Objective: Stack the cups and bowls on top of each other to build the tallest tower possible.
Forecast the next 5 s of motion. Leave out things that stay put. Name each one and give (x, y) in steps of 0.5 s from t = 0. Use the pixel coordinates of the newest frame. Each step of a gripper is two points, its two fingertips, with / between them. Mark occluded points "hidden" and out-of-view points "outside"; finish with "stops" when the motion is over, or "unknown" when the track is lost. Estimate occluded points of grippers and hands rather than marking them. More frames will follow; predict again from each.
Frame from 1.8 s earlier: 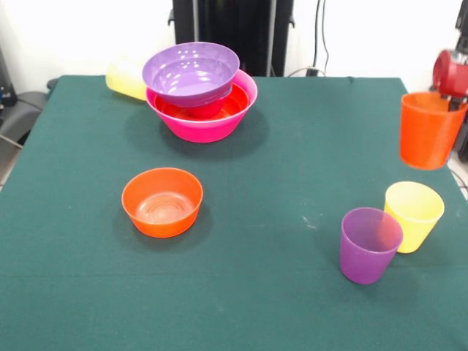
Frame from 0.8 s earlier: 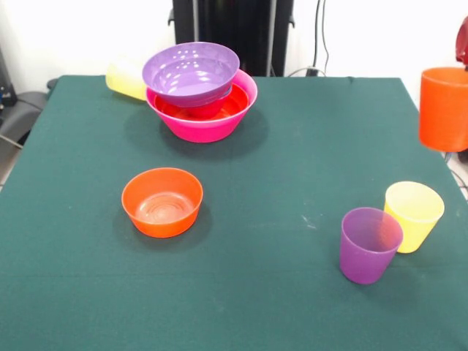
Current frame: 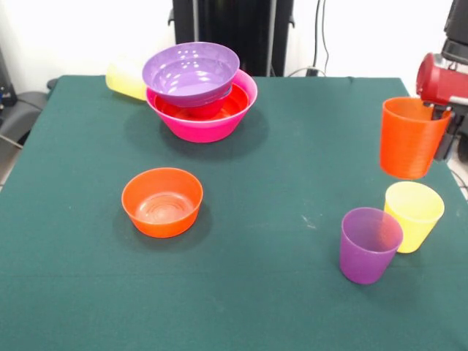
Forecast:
orange cup: (412, 136) (402, 153) (405, 170) (418, 180) (421, 183) (422, 188) (412, 200) (412, 200) (415, 206) (417, 220) (408, 228)
yellow cup: (412, 216) (412, 216) (409, 216) (409, 214) (407, 213) (410, 215) (409, 214) (409, 214) (410, 218) (409, 231) (405, 242)
purple cup: (369, 245) (369, 245) (369, 245) (369, 245) (369, 245) (369, 245) (369, 245) (369, 245) (368, 245) (365, 249) (358, 253)
gripper: (432, 161)/(432, 161) (422, 178)/(422, 178) (423, 193)/(423, 193) (437, 201)/(437, 201) (439, 204)/(439, 204) (441, 209)/(441, 209) (454, 213)/(424, 207) (455, 214)/(424, 208) (448, 241)/(418, 235) (444, 253)/(427, 250) (429, 252)/(429, 252)

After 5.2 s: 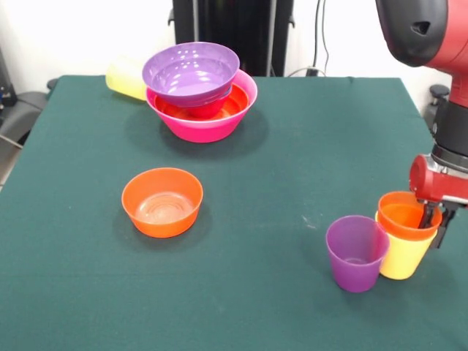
orange cup: (407, 227) (402, 203) (410, 187) (415, 155) (411, 122) (403, 105) (396, 121) (400, 145) (396, 172) (385, 184) (376, 191)
yellow cup: (404, 241) (399, 217) (407, 201) (412, 171) (409, 138) (400, 123) (393, 140) (397, 163) (394, 189) (383, 199) (374, 206)
gripper: (426, 248)/(426, 248) (423, 226)/(423, 226) (435, 207)/(435, 207) (441, 176)/(441, 176) (445, 133)/(445, 133) (429, 131)/(429, 131) (421, 144)/(421, 144) (430, 176)/(430, 176) (418, 205)/(418, 205) (407, 215)/(407, 215) (400, 217)/(400, 217)

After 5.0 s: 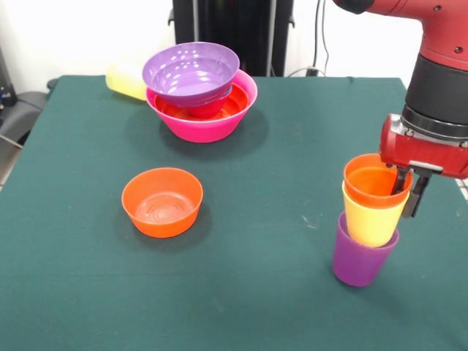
orange cup: (376, 191) (371, 196) (366, 215) (364, 228) (364, 230) (365, 232) (362, 247) (328, 238) (276, 190) (203, 107) (135, 37)
yellow cup: (374, 206) (369, 211) (364, 230) (362, 242) (361, 244) (362, 245) (359, 262) (327, 253) (278, 205) (205, 124) (140, 59)
purple cup: (363, 246) (362, 248) (361, 249) (361, 250) (361, 250) (361, 251) (358, 268) (327, 260) (278, 212) (207, 132) (143, 71)
gripper: (400, 217)/(400, 217) (395, 221)/(395, 221) (386, 242)/(386, 242) (407, 253)/(373, 245) (407, 253)/(373, 245) (397, 271)/(364, 262) (399, 281)/(372, 274) (360, 268)/(359, 268) (308, 225)/(307, 225) (239, 140)/(238, 140) (174, 65)/(173, 65)

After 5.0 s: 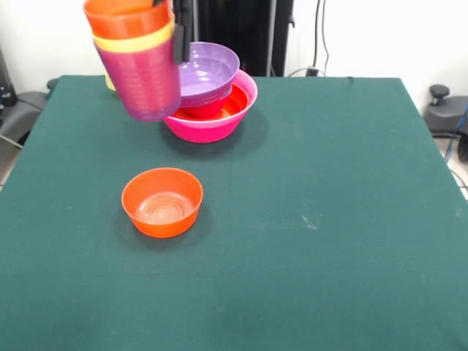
orange cup: (135, 37) (117, 26) (42, 23) (18, 23) (84, 35) (155, 30) (197, 19) (132, 6) (79, 47) (107, 79) (118, 63)
yellow cup: (140, 59) (124, 50) (51, 48) (27, 47) (91, 54) (159, 48) (199, 35) (137, 22) (83, 61) (111, 92) (122, 76)
purple cup: (143, 71) (127, 64) (56, 62) (31, 61) (95, 66) (162, 59) (200, 45) (139, 32) (86, 69) (113, 99) (124, 83)
gripper: (170, 61)/(169, 61) (156, 51)/(154, 51) (77, 49)/(76, 48) (58, 51)/(57, 50) (122, 53)/(121, 53) (198, 45)/(197, 45) (227, 32)/(226, 32) (157, 21)/(156, 21) (109, 69)/(108, 69) (134, 93)/(133, 93) (145, 76)/(144, 76)

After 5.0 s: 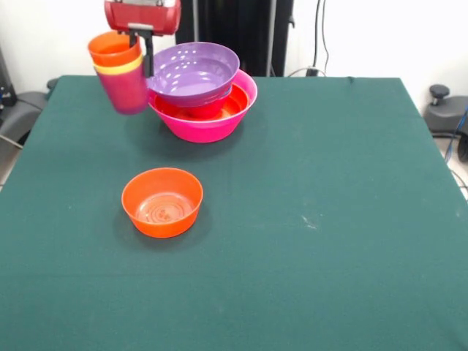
orange cup: (118, 63) (97, 45) (104, 33) (115, 19) (132, 26) (156, 31) (178, 33) (204, 56) (206, 64) (206, 67) (205, 71)
yellow cup: (122, 76) (100, 59) (108, 47) (118, 33) (135, 38) (159, 43) (179, 46) (203, 67) (204, 75) (203, 78) (199, 83)
purple cup: (124, 83) (102, 67) (109, 55) (120, 41) (137, 45) (159, 50) (180, 52) (202, 73) (202, 81) (202, 83) (197, 89)
purple bowl: (191, 74) (191, 74) (191, 74) (191, 74) (191, 74) (191, 74) (191, 74) (189, 80) (188, 86) (187, 88) (178, 85)
gripper: (145, 86)/(144, 86) (135, 67)/(135, 66) (124, 55)/(124, 55) (137, 39)/(136, 39) (147, 34)/(146, 33) (169, 41)/(168, 41) (192, 41)/(191, 41) (217, 59)/(216, 59) (226, 83)/(226, 83) (228, 84)/(227, 84) (231, 88)/(223, 87)

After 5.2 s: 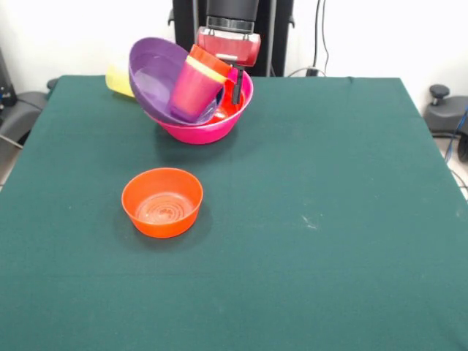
orange cup: (204, 74) (203, 72) (199, 69) (218, 76) (236, 83) stops
yellow cup: (197, 86) (197, 83) (196, 81) (210, 85) (225, 89) stops
purple cup: (195, 91) (195, 88) (194, 87) (207, 90) (220, 92) stops
purple bowl: (174, 83) (175, 78) (176, 79) (184, 80) (190, 80) stops
gripper: (234, 103)/(211, 100) (230, 92)/(207, 89) (203, 66)/(179, 62) (182, 23)/(156, 18) outside outside (76, 22)/(47, 17) (83, 77)/(55, 73) (92, 87)/(65, 85) (51, 91)/(26, 89) (35, 110)/(12, 109)

